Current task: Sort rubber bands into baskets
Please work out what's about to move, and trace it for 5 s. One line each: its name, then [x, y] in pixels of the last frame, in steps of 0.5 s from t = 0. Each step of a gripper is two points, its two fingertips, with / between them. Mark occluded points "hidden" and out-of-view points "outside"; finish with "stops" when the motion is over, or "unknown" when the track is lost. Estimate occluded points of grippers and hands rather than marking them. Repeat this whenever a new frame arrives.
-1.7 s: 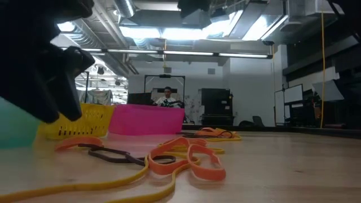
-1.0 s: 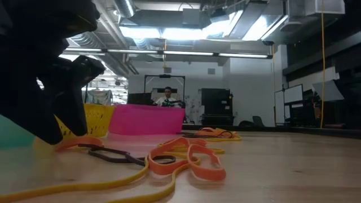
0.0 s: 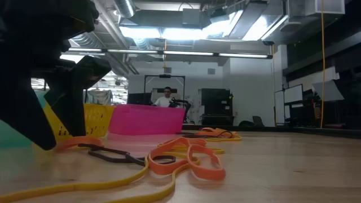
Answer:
orange rubber band: [79, 143] [80, 144] [92, 127] [112, 100] [131, 73] hidden hidden hidden hidden hidden hidden
orange rubber band: [169, 157] [169, 157] [169, 157] [169, 157] [169, 157] [169, 157] [169, 157] [170, 157] [171, 160] [168, 155] [161, 127]
robot's left gripper: [81, 140]/[53, 148] [79, 159]/[51, 170] [63, 130]/[61, 130] [106, 9]/[106, 9] [142, 44]/[142, 44] [145, 72]/[145, 72] [144, 80]/[146, 80] [141, 81]/[142, 81] [141, 81]/[141, 81] [137, 81]/[138, 80] [124, 55]/[122, 49]
robot's right gripper: outside outside outside [234, 21]/[239, 35] [163, 75]/[171, 80] [172, 113]/[174, 112] [171, 119]/[171, 118] [174, 139]/[170, 135] [185, 158]/[179, 152] [187, 149]/[186, 149] [156, 75]/[156, 75]

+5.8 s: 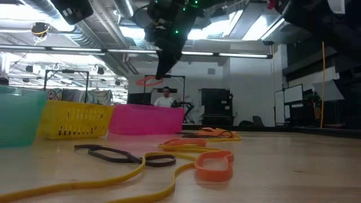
black rubber band: [125, 156] [125, 156] [125, 156] [125, 156] [127, 156] [121, 143] [80, 83] [79, 63] [82, 65] [74, 83] hidden
robot's left gripper: [83, 5]/outside [105, 33]/[94, 19] [115, 93]/[101, 87] [101, 131]/[79, 130] [97, 158]/[78, 161] [79, 137]/[79, 137] [78, 34]/[78, 34] [82, 23]/[82, 23] [82, 42]/[82, 42] [79, 60]/[79, 60] [78, 65]/[74, 62]
robot's right gripper: [157, 77]/[157, 77] [156, 77]/[158, 79] [184, 58]/[185, 62] [187, 25]/[188, 32] outside/[197, 5] outside outside [133, 55]/[141, 64] [130, 103]/[128, 103] [139, 97]/[127, 102] [131, 94]/[119, 100]

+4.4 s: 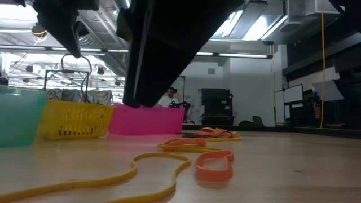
yellow rubber band: [109, 182] [109, 182] [109, 182] [109, 182] [109, 182] [108, 182] [99, 178] hidden hidden hidden hidden
robot's left gripper: [79, 57]/[79, 57] [79, 64]/[76, 63] [80, 65]/[73, 61] [79, 65]/[74, 61] [79, 65]/[73, 61] [75, 64]/[69, 60] [52, 53]/[44, 42] [35, 15]/outside outside outside outside
robot's right gripper: [140, 99]/[129, 103] [131, 94]/[119, 100] [136, 93]/[118, 98] [167, 120]/[135, 119] outside/[153, 184] [166, 194]/[159, 188] [142, 177]/[141, 177] [51, 64]/[52, 64] outside outside outside

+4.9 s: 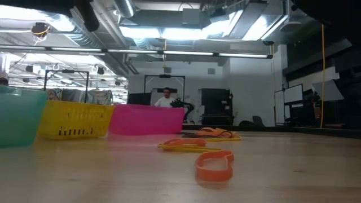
orange rubber band: [184, 144] [184, 144] [184, 144] [184, 144] [184, 144] [178, 126] [159, 97] [148, 91] hidden hidden hidden
robot's left gripper: outside outside outside outside outside outside outside [71, 1]/outside outside [139, 11]/outside [157, 89]/[155, 81]
robot's right gripper: outside [54, 35]/[65, 44] [194, 106]/[188, 107] [188, 130]/[181, 130] [198, 147]/[191, 145] [192, 138]/[191, 137] [156, 83]/[156, 83] [147, 88]/[147, 88] [149, 92]/[149, 91] [174, 64]/[175, 66] outside

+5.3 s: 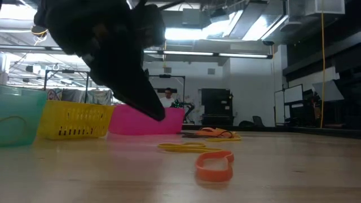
orange rubber band: [214, 166] [214, 166] [214, 166] [214, 166] [214, 166] [214, 166] [212, 165] [209, 164] [189, 141] [157, 104] hidden
yellow rubber band: [190, 148] [192, 142] [190, 141] [148, 50] hidden hidden hidden hidden hidden hidden hidden
robot's left gripper: [164, 118]/[163, 115] [173, 150]/[173, 152] [168, 145]/[168, 145] [131, 25]/[131, 24] outside outside outside outside outside outside [28, 41]/[16, 22]
robot's right gripper: outside outside outside outside [205, 5]/[196, 22] [219, 95]/[200, 93] [233, 160]/[213, 152] [235, 166]/[228, 164] [173, 101]/[173, 101] [143, 79]/[143, 79] [153, 85]/[153, 85]

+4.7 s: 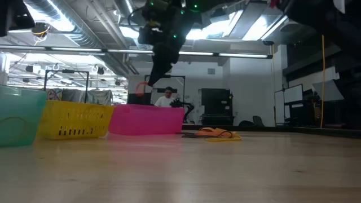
black rubber band: [202, 134] [202, 134] [202, 134] [202, 134] [202, 134] [202, 134] [202, 134] [202, 128] [189, 104] hidden hidden
black rubber band: [208, 135] [208, 135] [208, 135] [208, 135] [208, 135] [208, 135] [208, 135] [208, 135] [207, 134] [196, 136] [193, 136]
robot's left gripper: outside [41, 46]/[34, 28] [72, 44]/[71, 28] [82, 47]/[84, 32] [83, 48]/[84, 33] [83, 48]/[84, 33] [83, 48]/[84, 33] [83, 40]/[84, 24] [82, 13]/outside outside outside
robot's right gripper: [148, 83]/[148, 83] [153, 85]/[153, 85] [185, 97]/[184, 96] [210, 104]/[210, 106] [219, 130]/[218, 131] [219, 137]/[218, 137] [219, 140]/[218, 140] [211, 114]/[210, 114] [187, 76]/[187, 76] [118, 27]/[118, 27] [98, 9]/[98, 9]

